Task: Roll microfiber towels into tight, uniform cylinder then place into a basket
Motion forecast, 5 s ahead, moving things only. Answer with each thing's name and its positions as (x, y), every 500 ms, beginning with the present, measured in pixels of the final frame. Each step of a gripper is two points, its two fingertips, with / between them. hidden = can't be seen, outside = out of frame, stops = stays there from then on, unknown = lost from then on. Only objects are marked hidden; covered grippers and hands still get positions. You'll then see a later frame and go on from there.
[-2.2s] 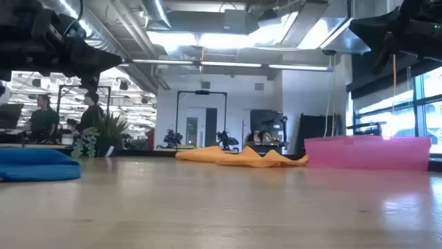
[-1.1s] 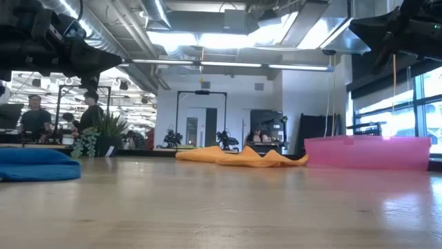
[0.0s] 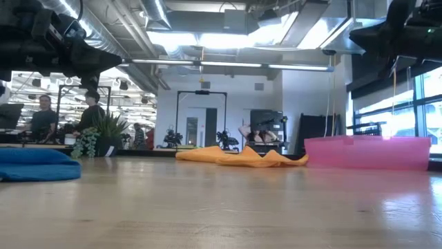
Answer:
robot's left gripper: (121, 61)/(121, 61) (121, 61)/(121, 61) (123, 30)/(123, 30) (148, 39)/(148, 39) (159, 54)/(159, 54) stops
robot's right gripper: (349, 33)/(348, 36) (344, 41)/(344, 42) (328, 45)/(328, 45) (315, 68)/(315, 68) (287, 83)/(290, 85) (281, 122)/(292, 125) (289, 151)/(300, 152) (291, 157)/(302, 158) (295, 157)/(297, 157) (293, 157)/(300, 157) (298, 165)/(306, 165)

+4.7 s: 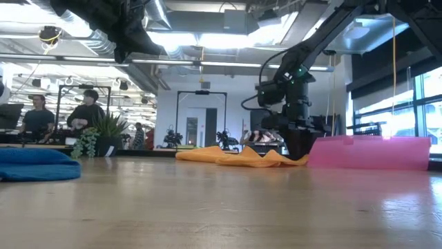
orange microfiber towel: (240, 157) (242, 157) (238, 156) (237, 153) (238, 152) (238, 151) (238, 151) (238, 151) (231, 143) (218, 107) (208, 88)
robot's left gripper: (161, 52)/(161, 52) (161, 52)/(161, 52) (165, 60)/(165, 60) (174, 87)/(174, 86) (198, 124)/(197, 123) (219, 150)/(219, 151) (217, 157)/(217, 159) (215, 166)/(216, 167) (208, 128)/(208, 128) (176, 62)/(176, 62) outside
robot's right gripper: (294, 160)/(304, 161) (302, 165)/(303, 165) (275, 151)/(276, 151) (257, 135)/(257, 135) (255, 127)/(255, 128) (257, 128)/(257, 128) (258, 128)/(258, 128) (258, 128)/(258, 128) (265, 121)/(265, 122) (257, 84)/(257, 84) (259, 47)/(259, 47)

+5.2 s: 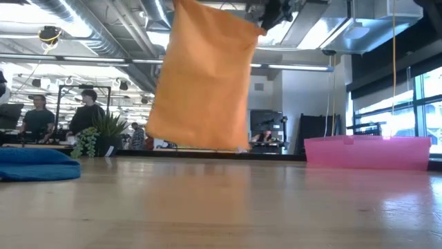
orange microfiber towel: (204, 80) (207, 84) (209, 88) (216, 92) (231, 97) (232, 105) (229, 104) (229, 95) (225, 90) (224, 89) (225, 101)
robot's left gripper: outside (174, 29)/(174, 29) (176, 15)/(176, 15) (180, 18)/(180, 18) (174, 37)/(174, 37) (170, 39)/(170, 39) (159, 32)/(159, 32) (167, 29)/(167, 29) (178, 11)/(178, 11) (181, 15)/(181, 15) (176, 38)/(176, 38)
robot's right gripper: (261, 33)/(261, 33) (265, 18)/(265, 18) (272, 26)/(272, 26) (265, 36)/(265, 36) (274, 31)/(274, 31) (264, 35)/(264, 36) (298, 58)/(298, 58) (284, 45)/(284, 45) (264, 26)/(264, 26) (267, 32)/(267, 32) (281, 52)/(281, 52)

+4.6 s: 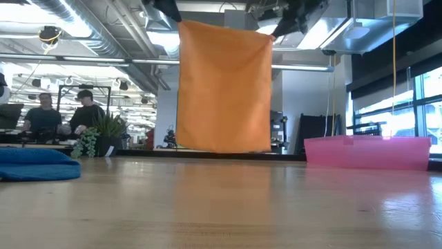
orange microfiber towel: (224, 89) (225, 104) (225, 119) (225, 132) (225, 136) (225, 140) (226, 142) (227, 143) (227, 144) stops
robot's left gripper: (181, 21)/(181, 21) (177, 38)/(177, 38) (156, 62)/(156, 62) (155, 86)/(155, 86) (165, 100)/(165, 100) (167, 101)/(167, 101) (170, 109)/(170, 109) (169, 115)/(169, 115) (169, 116)/(169, 116) (172, 114)/(172, 114) (178, 122)/(178, 122)
robot's right gripper: (272, 38)/(272, 38) (282, 57)/(282, 57) (299, 88)/(299, 88) (293, 109)/(293, 109) (288, 115)/(288, 115) (285, 117)/(285, 118) (278, 125)/(278, 125) (277, 124)/(277, 124) (274, 122)/(274, 122) (270, 128)/(270, 128) (273, 133)/(273, 133)

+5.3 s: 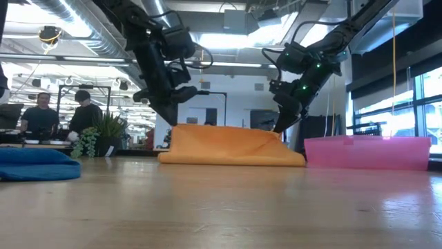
orange microfiber towel: (227, 148) (227, 149) (228, 152) (230, 157) (227, 158) (222, 158) (219, 158) (218, 158) (216, 159) (215, 161) (219, 161)
robot's left gripper: (176, 125)/(176, 125) (176, 125)/(176, 125) (175, 125)/(180, 126) (186, 131)/(191, 130) (182, 157)/(185, 157) (180, 165)/(183, 165) (199, 140)/(203, 138) (184, 133)/(188, 132) (172, 160)/(175, 161) (176, 163)/(179, 161) (203, 121)/(206, 117)
robot's right gripper: (274, 133)/(274, 133) (274, 133)/(275, 133) (270, 131)/(274, 131) (262, 120)/(262, 127) (264, 143)/(264, 148) (266, 164)/(268, 165) (256, 154)/(261, 155) (257, 142)/(262, 148) (272, 158)/(277, 160) (262, 158)/(267, 159) (264, 153)/(269, 154)

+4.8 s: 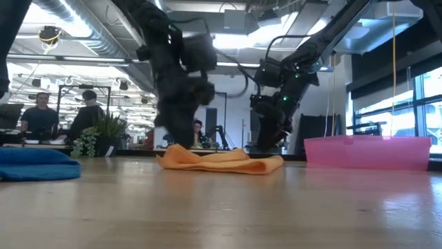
orange microfiber towel: (219, 161) (219, 161) (219, 161) (218, 162) (218, 162) (215, 162) (211, 161) stops
robot's left gripper: (189, 147)/(193, 144) (234, 119)/(236, 116) (238, 151)/(240, 150) (233, 154)/(236, 155) (244, 156)/(246, 157) (224, 158)/(227, 160) (214, 147)/(217, 150) (203, 121)/(206, 122) (180, 110)/(183, 110) (182, 107)/(185, 106) (182, 107)/(186, 107)
robot's right gripper: (258, 148)/(263, 150) (269, 157)/(273, 159) (272, 162)/(276, 163) (271, 161)/(275, 163) (270, 161)/(274, 163) (270, 161)/(274, 163) (270, 161)/(274, 163) (268, 153)/(272, 154) (258, 128)/(257, 132) (257, 156)/(254, 158) (267, 164)/(260, 164)

